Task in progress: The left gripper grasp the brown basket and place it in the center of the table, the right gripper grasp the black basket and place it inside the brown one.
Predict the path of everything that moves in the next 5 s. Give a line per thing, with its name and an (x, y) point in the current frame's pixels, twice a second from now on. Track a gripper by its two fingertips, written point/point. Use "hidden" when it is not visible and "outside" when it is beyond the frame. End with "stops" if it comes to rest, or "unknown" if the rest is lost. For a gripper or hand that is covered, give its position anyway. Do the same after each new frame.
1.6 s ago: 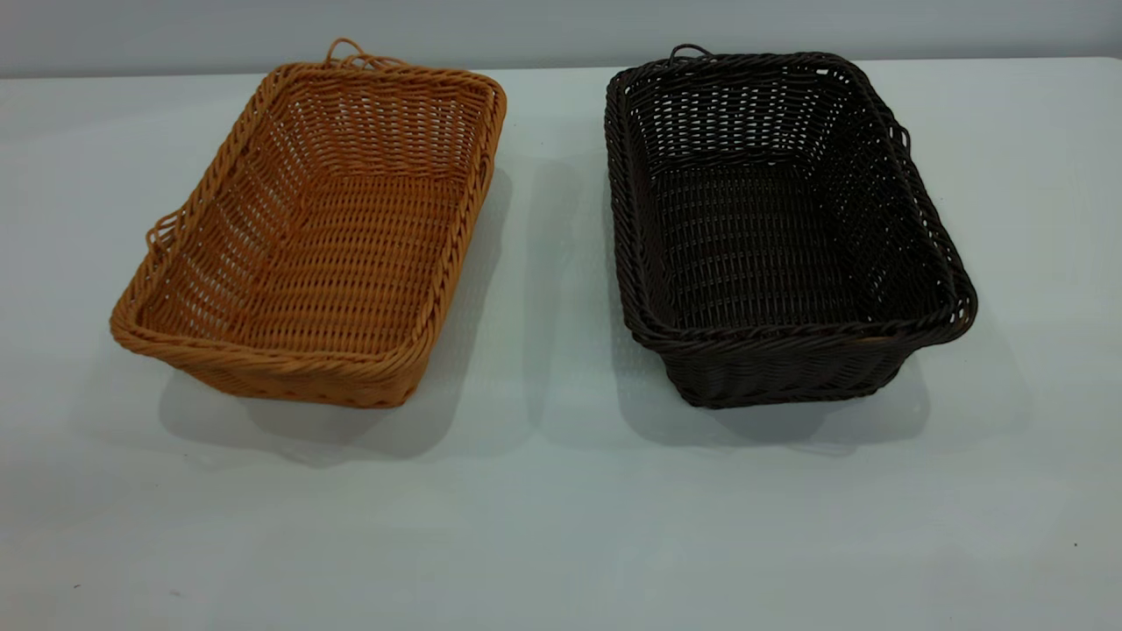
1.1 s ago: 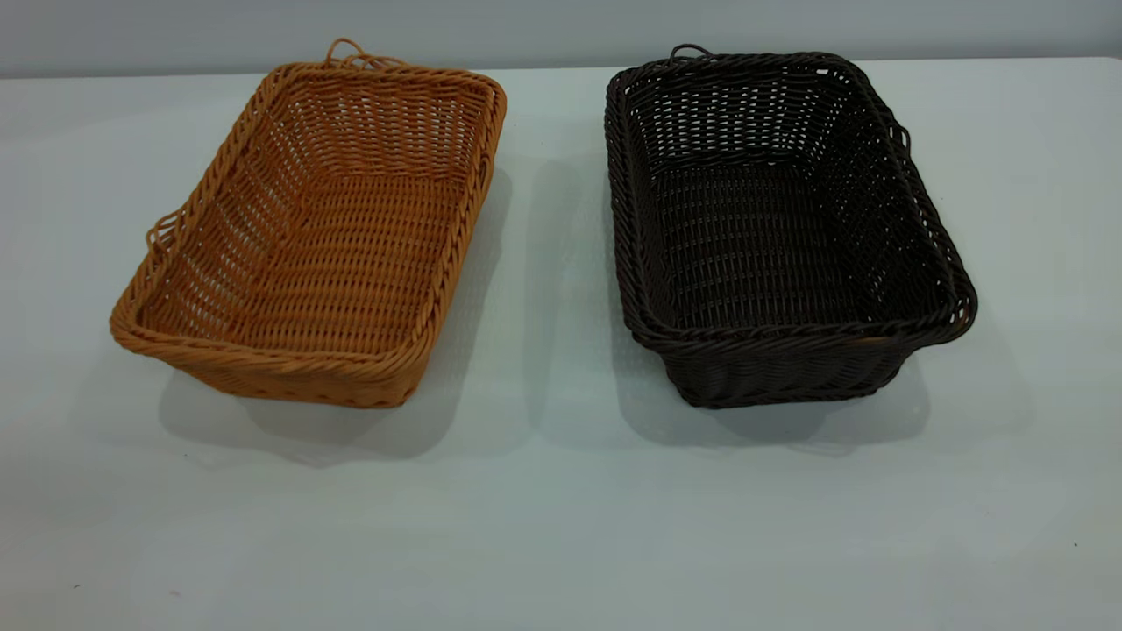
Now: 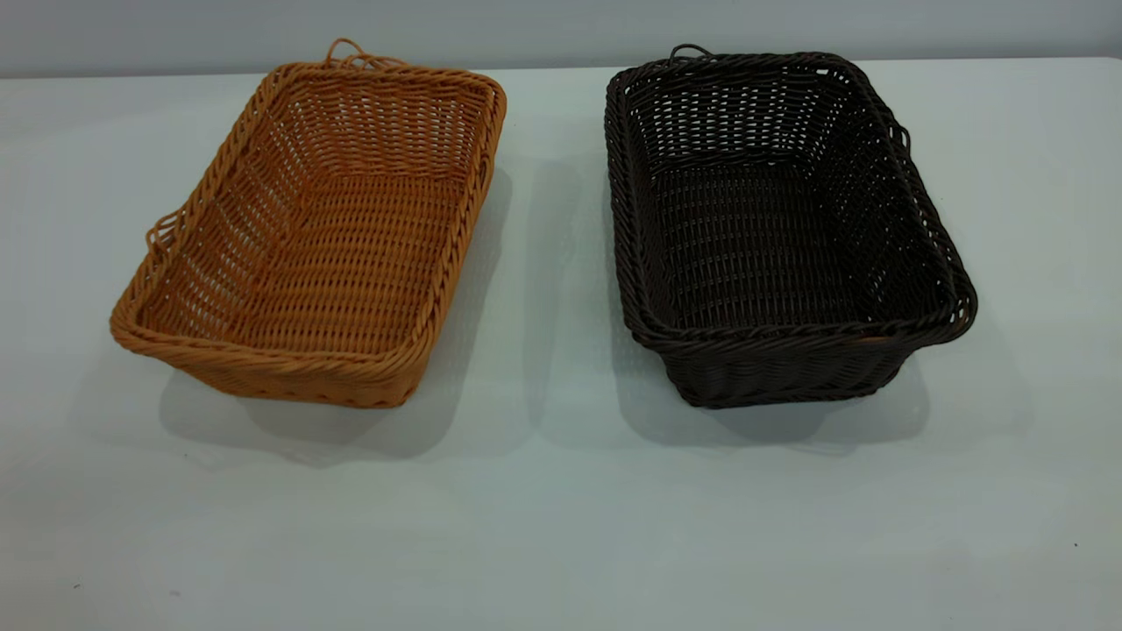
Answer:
brown wicker basket: (321, 237) (321, 237) (321, 237) (321, 237) (321, 237) (321, 237) (321, 237) (321, 237) (322, 236) (323, 234) (340, 222)
black wicker basket: (778, 228) (778, 228) (778, 228) (778, 228) (778, 228) (778, 228) (778, 228) (778, 228) (774, 218) (768, 201) (768, 50)
robot's left gripper: outside outside outside outside outside outside outside/(69, 70) (144, 194)/(213, 199) (201, 243)/(245, 247) (218, 245)/(230, 246) (234, 222)/(246, 225)
robot's right gripper: outside outside (858, 133)/(936, 174) (665, 300)/(731, 387) (657, 282)/(703, 369) (744, 303)/(775, 384) (775, 294)/(806, 374) (774, 295)/(806, 374) (780, 302)/(810, 365) (815, 324)/(820, 335) (848, 121)/(854, 131)

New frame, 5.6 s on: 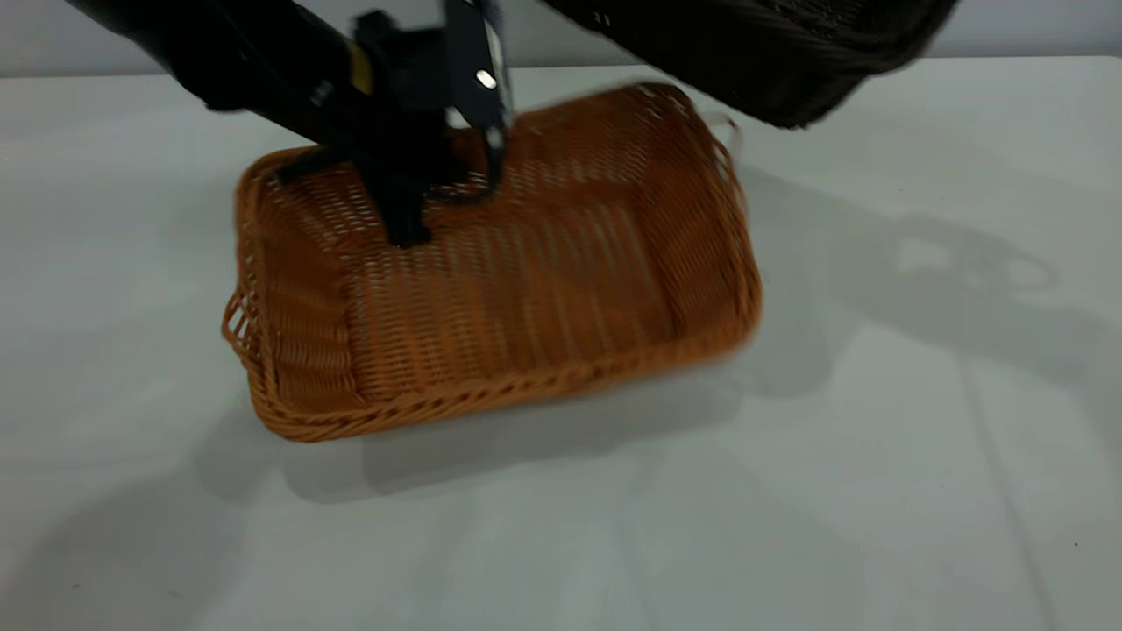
brown wicker basket: (496, 265) (515, 282) (527, 281) (531, 280) (531, 280) (535, 280) (543, 281) stops
black wicker basket: (745, 11) (774, 12) (853, 4) (776, 18) (597, 61) (516, 169) (549, 217) stops
robot's left gripper: (448, 163)/(450, 176) (494, 175)/(495, 194) (523, 128)/(532, 190) outside outside outside outside outside outside outside outside
robot's right gripper: outside outside outside outside (796, 43)/(805, 50) (748, 177)/(757, 181) (740, 178)/(777, 190) (750, 75)/(818, 92) outside outside outside

